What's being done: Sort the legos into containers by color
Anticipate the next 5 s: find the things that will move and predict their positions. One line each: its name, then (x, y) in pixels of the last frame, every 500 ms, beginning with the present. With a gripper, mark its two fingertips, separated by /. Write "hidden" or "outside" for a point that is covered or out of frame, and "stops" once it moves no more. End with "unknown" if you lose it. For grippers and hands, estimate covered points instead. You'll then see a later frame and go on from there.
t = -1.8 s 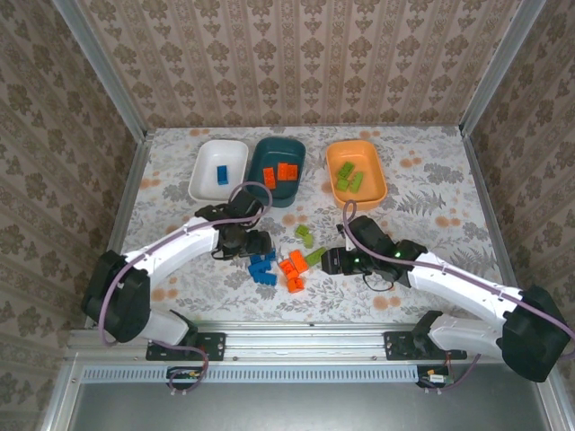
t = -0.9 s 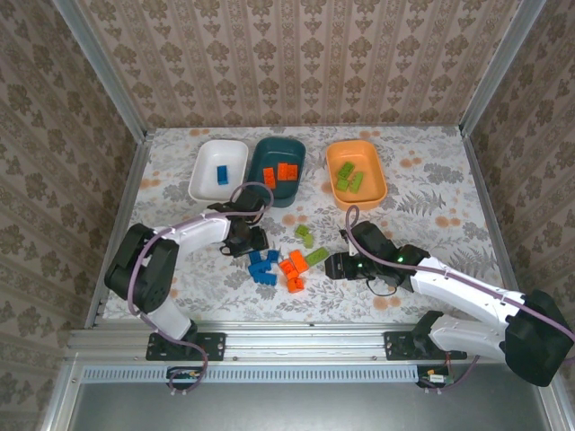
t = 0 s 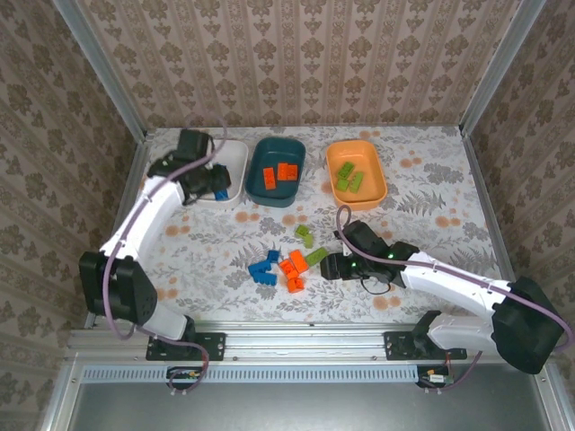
small green lego brick: (308, 241) (308, 241) (308, 241) hidden hidden hidden hidden hidden hidden hidden (344, 156)
robot's left gripper: (216, 185)/(225, 183) (214, 174)/(222, 174) (209, 178)/(222, 177) (202, 179)/(223, 178) (192, 214)/(218, 210) (194, 240)/(220, 235) (194, 242)/(220, 237) (193, 242)/(220, 237) (207, 245)/(234, 243) (225, 265)/(252, 265) (229, 268)/(256, 268)
robot's right gripper: (323, 269)/(338, 268) (318, 272)/(334, 270) (321, 270)/(337, 268) (310, 267)/(328, 262) (286, 260)/(303, 250) (299, 245)/(316, 238) (303, 248)/(316, 243) (310, 239)/(317, 237) (332, 191)/(339, 191) (352, 150)/(358, 151) (343, 149)/(348, 151)

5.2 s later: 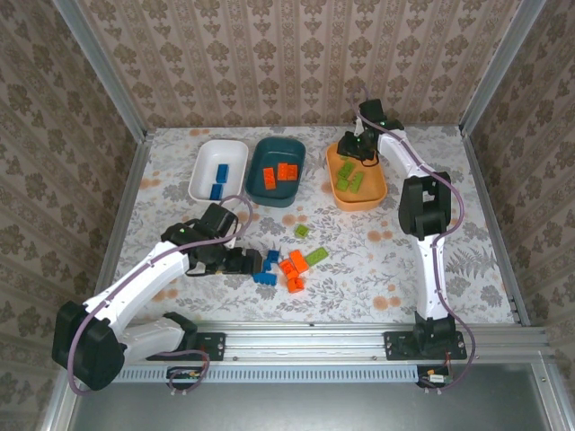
small green lego brick: (302, 231) (302, 231) hidden hidden hidden hidden hidden (352, 174) stops
robot's left gripper: (229, 268)/(256, 268) (239, 262)/(267, 264) (268, 238)/(293, 243) (292, 232)/(310, 240) (295, 236)/(305, 240) (316, 205)/(324, 208) (344, 176)/(351, 177) (342, 165)/(355, 164) (304, 176)/(322, 179) (230, 235)/(253, 235) (216, 239)/(239, 237)
robot's right gripper: (340, 152)/(348, 154) (337, 161)/(350, 164) (341, 227)/(355, 230) (352, 232)/(366, 235) (354, 233)/(368, 236) (362, 236)/(377, 239) (370, 247)/(385, 251) (367, 245)/(392, 252) (354, 240)/(375, 247) (297, 254)/(315, 250) (287, 261)/(304, 254)

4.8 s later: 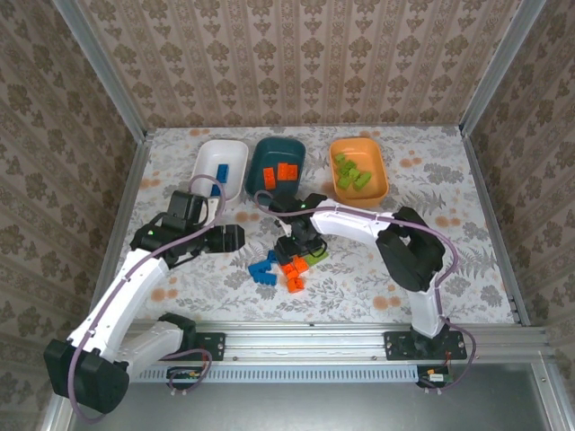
long green lego brick: (316, 257) (339, 264) stops
long orange lego brick: (299, 261) (300, 261) (301, 260) (301, 260) (301, 260) (301, 261) (303, 261) (305, 248) (295, 188) (283, 164) (273, 167)
robot's right gripper: (286, 260)/(304, 253) (290, 257)/(304, 251) (289, 258)/(314, 248) (287, 260)/(313, 250) (293, 254)/(315, 248) (295, 253)/(315, 247) (293, 260)/(310, 254) (300, 253)/(310, 250) (287, 169)/(298, 168) (279, 152)/(290, 152) (272, 146)/(290, 147)

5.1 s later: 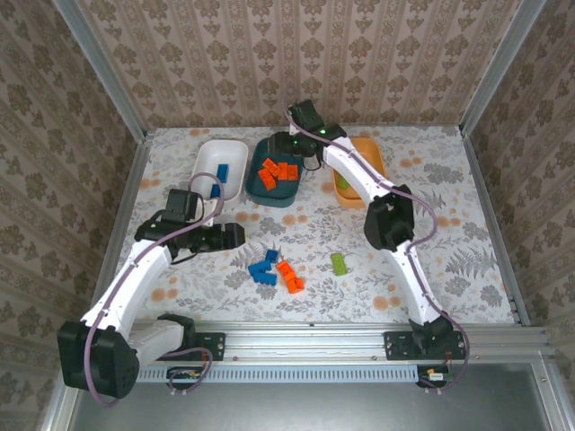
long orange lego brick: (286, 271) (286, 271) hidden hidden hidden (283, 150) (278, 152) (286, 163) stops
robot's left gripper: (222, 241)/(243, 238) (224, 242)/(244, 238) (223, 246)/(243, 241) (223, 247)/(244, 241) (223, 247)/(245, 242) (227, 244)/(247, 238) (224, 245)/(245, 239) (225, 248)/(245, 243) (225, 248)/(245, 243) (228, 251)/(247, 244) (229, 246)/(248, 235)
robot's right gripper: (273, 148)/(292, 148) (288, 246)/(310, 237) (284, 281)/(305, 269) (282, 277)/(298, 268) (293, 262)/(303, 258) (295, 181)/(303, 182) (272, 151)/(279, 154) (283, 158)/(295, 163) (282, 155)/(296, 160) (298, 196)/(318, 196) (299, 290)/(320, 280)

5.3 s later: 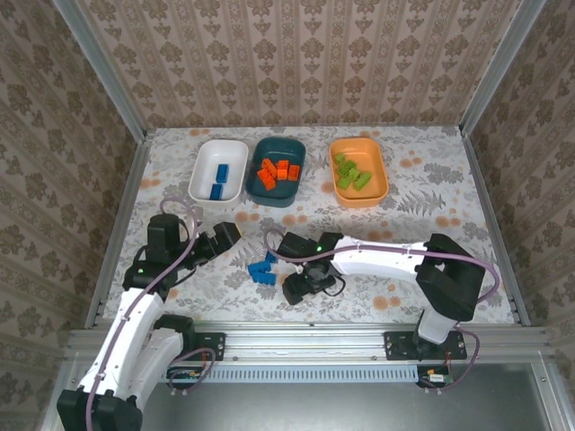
robot's left gripper: (221, 244)/(240, 231) (214, 247)/(231, 231) (215, 250)/(231, 234) (215, 250)/(230, 233) (216, 250)/(231, 234) (216, 251)/(231, 235) (217, 252)/(232, 235) (218, 253)/(232, 236) (218, 252)/(232, 235) (233, 250)/(249, 237) (243, 246)/(262, 234)
robot's right gripper: (294, 297)/(315, 286) (283, 292)/(303, 282) (290, 287)/(303, 280) (291, 270)/(303, 264) (288, 181)/(302, 179) (274, 162)/(285, 162) (273, 156)/(284, 157) (272, 152)/(293, 153) (275, 140)/(300, 141) (305, 170)/(333, 168) (329, 239)/(356, 235)

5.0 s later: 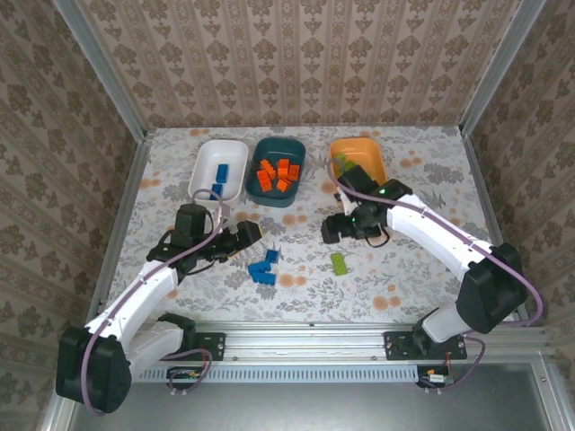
long green lego brick: (339, 264) (339, 264) (338, 264) (337, 241) (343, 184) (357, 151) (362, 155) (360, 167) (361, 166) hidden (363, 165)
robot's left gripper: (243, 246)/(262, 234) (243, 246)/(262, 235) (241, 246)/(261, 235) (239, 248)/(259, 237) (233, 250)/(253, 238) (228, 251)/(247, 238) (229, 257)/(248, 244) (229, 257)/(248, 243) (230, 257)/(249, 243) (220, 267)/(241, 250) (216, 267)/(236, 247)
robot's right gripper: (329, 238)/(356, 234) (326, 268)/(347, 262) (331, 268)/(345, 263) (330, 254)/(341, 251) (343, 170)/(354, 171) (350, 144)/(360, 146) (358, 157)/(367, 159) (355, 162)/(369, 164) (348, 152)/(367, 156) (290, 247)/(310, 241) (270, 288)/(288, 276)

